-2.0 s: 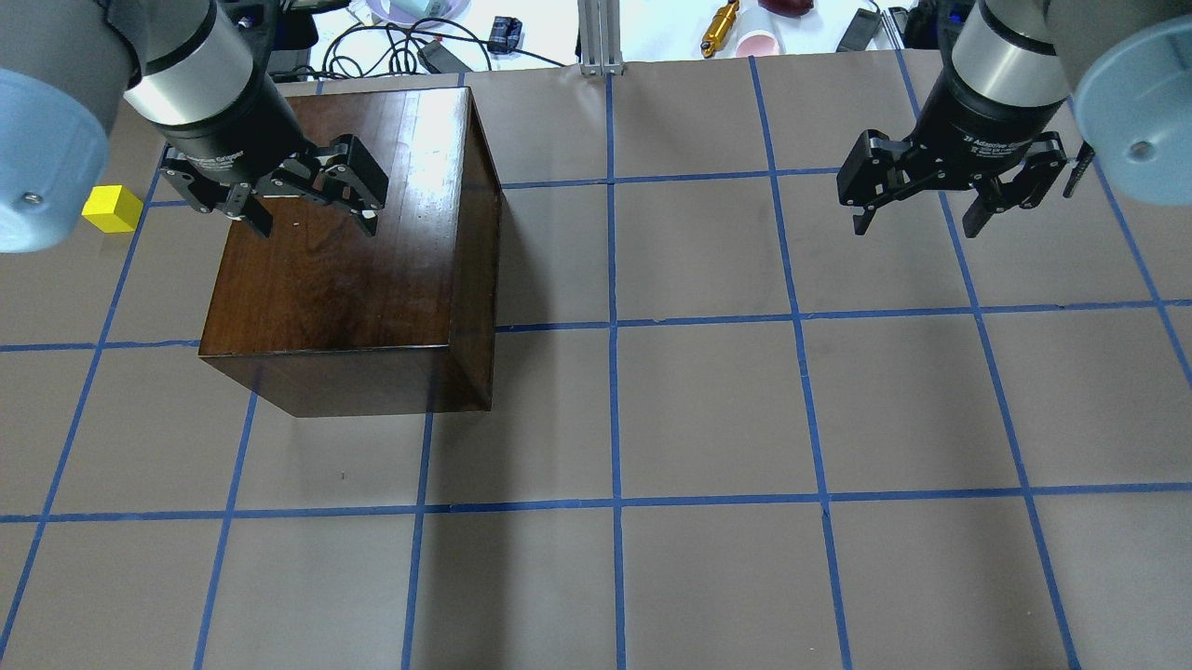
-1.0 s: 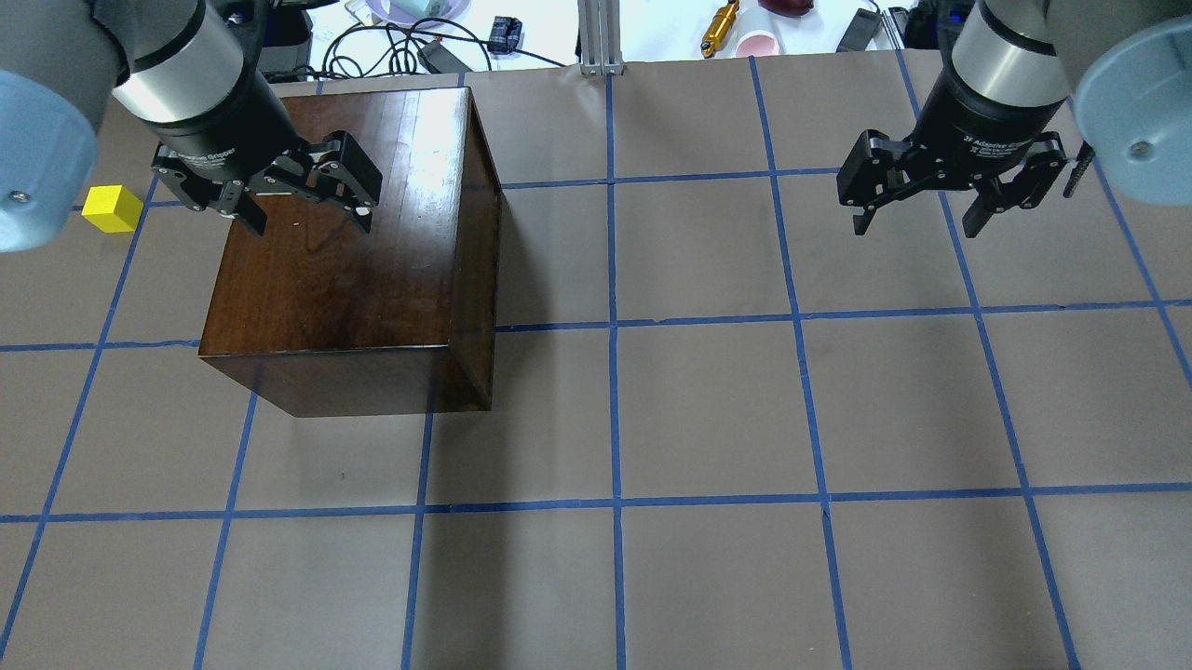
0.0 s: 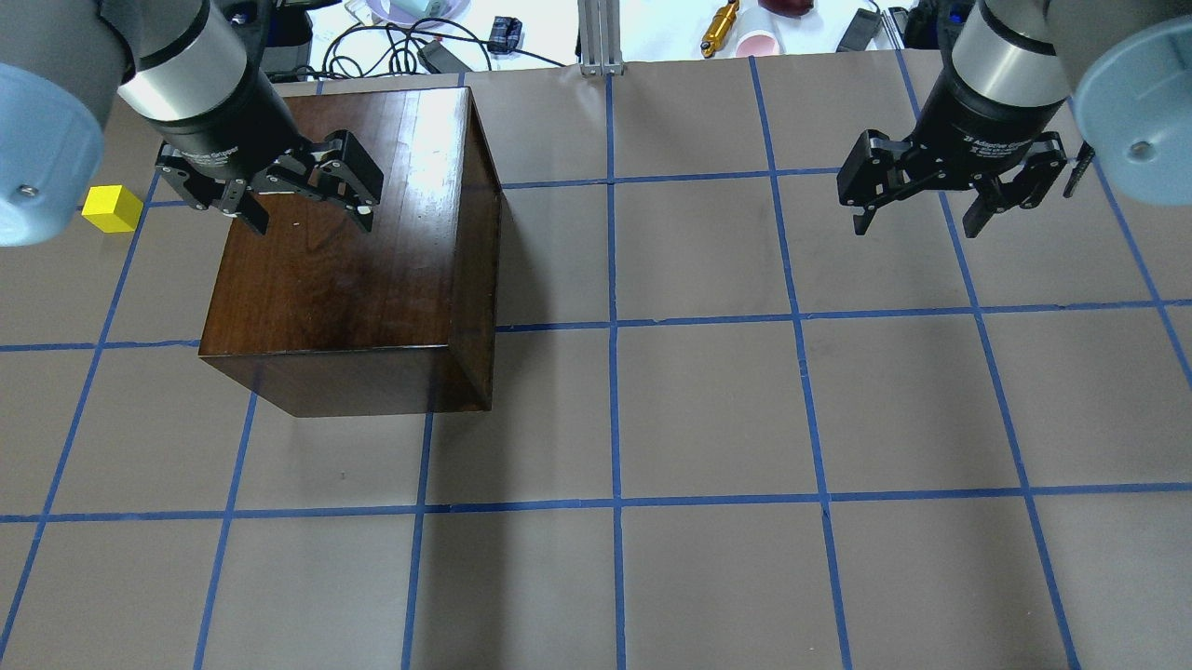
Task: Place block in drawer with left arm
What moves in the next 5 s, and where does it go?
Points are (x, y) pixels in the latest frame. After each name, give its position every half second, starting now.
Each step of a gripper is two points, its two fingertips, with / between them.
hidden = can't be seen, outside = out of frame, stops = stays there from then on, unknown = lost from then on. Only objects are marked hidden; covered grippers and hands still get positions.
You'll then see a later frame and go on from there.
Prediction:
robot's left gripper: (271, 225)/(367, 221) (271, 204)/(364, 200) (228, 176)/(314, 175) (150, 180)/(229, 181) (134, 206)/(200, 205) (165, 231)/(218, 225) (195, 255)/(243, 243) (209, 262)/(254, 247) (212, 265)/(257, 248) stops

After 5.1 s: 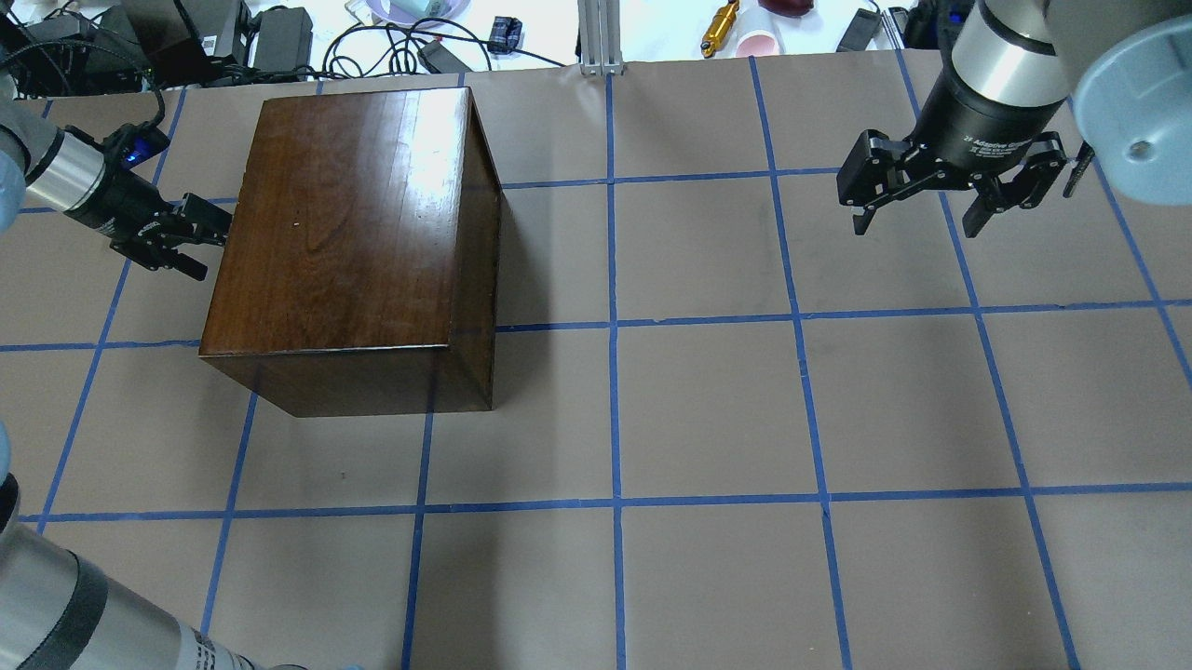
wooden drawer: hidden (313, 247) (305, 248) (292, 249) (279, 249) (265, 251) (256, 252) (248, 253) (236, 255) stops
robot's left gripper: (211, 274)/(255, 256) (213, 274)/(255, 257) (201, 266)/(241, 250) (183, 264)/(223, 248) (168, 256)/(209, 243) (150, 254)/(193, 243) (140, 253)/(184, 243) (120, 260)/(165, 250) (110, 263)/(156, 254) (101, 263)/(148, 255) (99, 262)/(146, 255)

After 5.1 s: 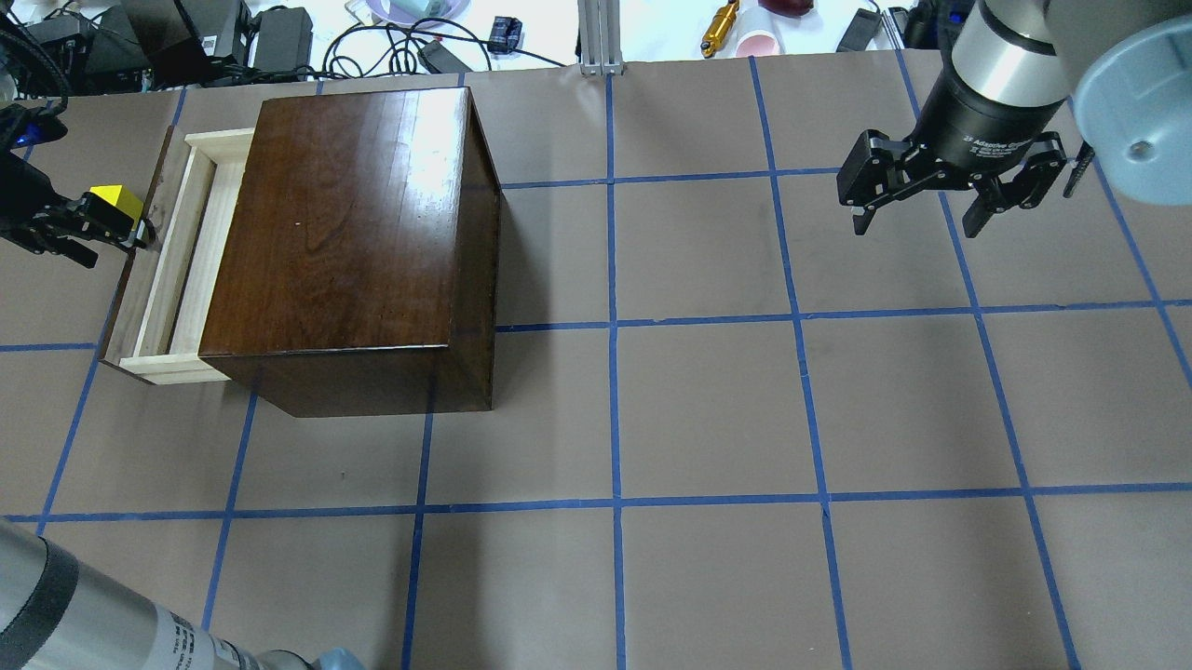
robot's left gripper: (99, 263)/(146, 255) (85, 265)/(132, 256) (84, 263)/(131, 253) (59, 244)/(110, 234) (29, 201)/(81, 193) (21, 174)/(74, 171) (36, 179)/(88, 178) (67, 182)/(117, 181) (85, 192)/(133, 192) (95, 200)/(141, 201) (104, 202)/(135, 203)

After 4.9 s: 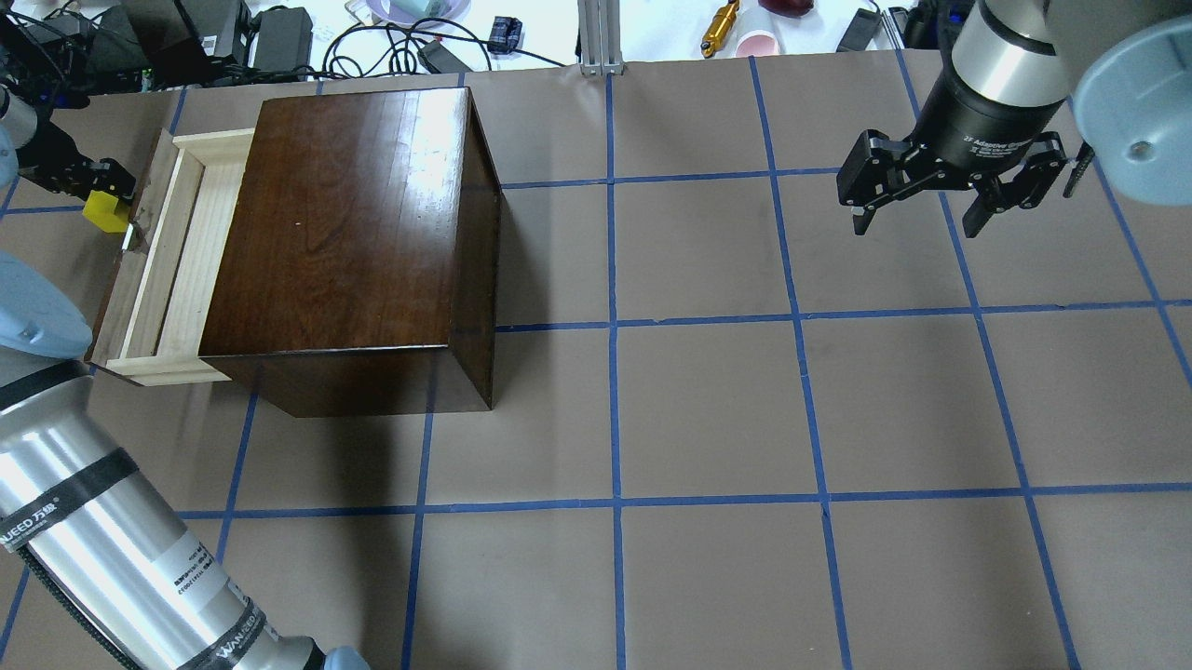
yellow block: (108, 208) (95, 194) (54, 170) (36, 174) (83, 198) (125, 218) (179, 245) (185, 253) (191, 261) stops
robot's left gripper: (101, 202)/(138, 203) (84, 186)/(116, 187) (40, 158)/(75, 159) (20, 165)/(60, 165) (69, 190)/(112, 187) (127, 213)/(169, 208) (169, 239)/(208, 235) (178, 248)/(217, 244) (155, 238)/(221, 232) (107, 214)/(184, 209) (25, 211)/(118, 207)

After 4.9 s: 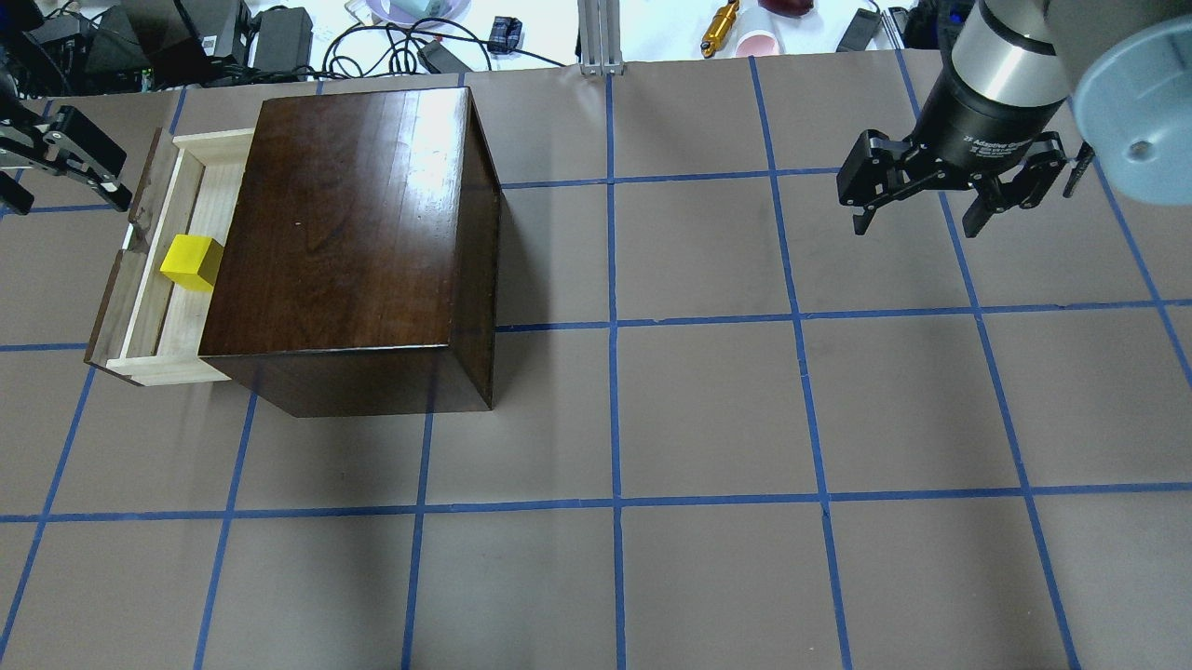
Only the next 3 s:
robot's left gripper: (35, 209)/(126, 205) (33, 231)/(133, 227) (156, 226)/(259, 225) (215, 225)/(316, 226) (233, 199)/(330, 201) (245, 194)/(341, 192) (262, 198)/(358, 198)

